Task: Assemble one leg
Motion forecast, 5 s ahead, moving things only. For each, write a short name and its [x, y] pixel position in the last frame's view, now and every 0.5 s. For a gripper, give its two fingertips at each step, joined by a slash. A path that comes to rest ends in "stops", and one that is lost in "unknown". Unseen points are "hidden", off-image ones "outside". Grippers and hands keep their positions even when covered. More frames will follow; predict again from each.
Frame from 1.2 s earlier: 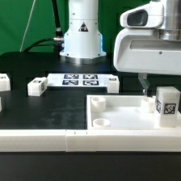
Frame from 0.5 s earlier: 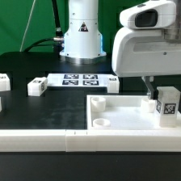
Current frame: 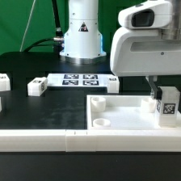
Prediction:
gripper: [161, 98]/[178, 98] [158, 98]/[175, 100] [160, 96]/[171, 102] [161, 96]/[169, 102] [156, 93]/outside [150, 97]/outside [151, 99]/outside [160, 99]/[177, 99] [159, 98]/[176, 100] [159, 97]/[171, 101] [161, 96]/[167, 101]

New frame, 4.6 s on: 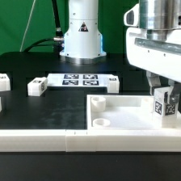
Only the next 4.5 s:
white table leg with markers: [166, 107] [166, 107] [166, 107] [166, 107] [166, 107] [166, 107] [165, 107] [157, 107] [154, 105] [154, 105]
white square tabletop: [132, 116] [132, 116] [132, 116] [132, 116] [132, 116] [132, 116] [130, 115] [124, 113] stops
gripper: [159, 97]/[169, 101] [161, 96]/[167, 101] [154, 93]/[179, 103] [154, 95]/outside [152, 98]/outside [156, 99]/[179, 97] [158, 98]/[176, 98] [149, 96]/[166, 99] [137, 95]/[164, 101] [133, 94]/[168, 102]

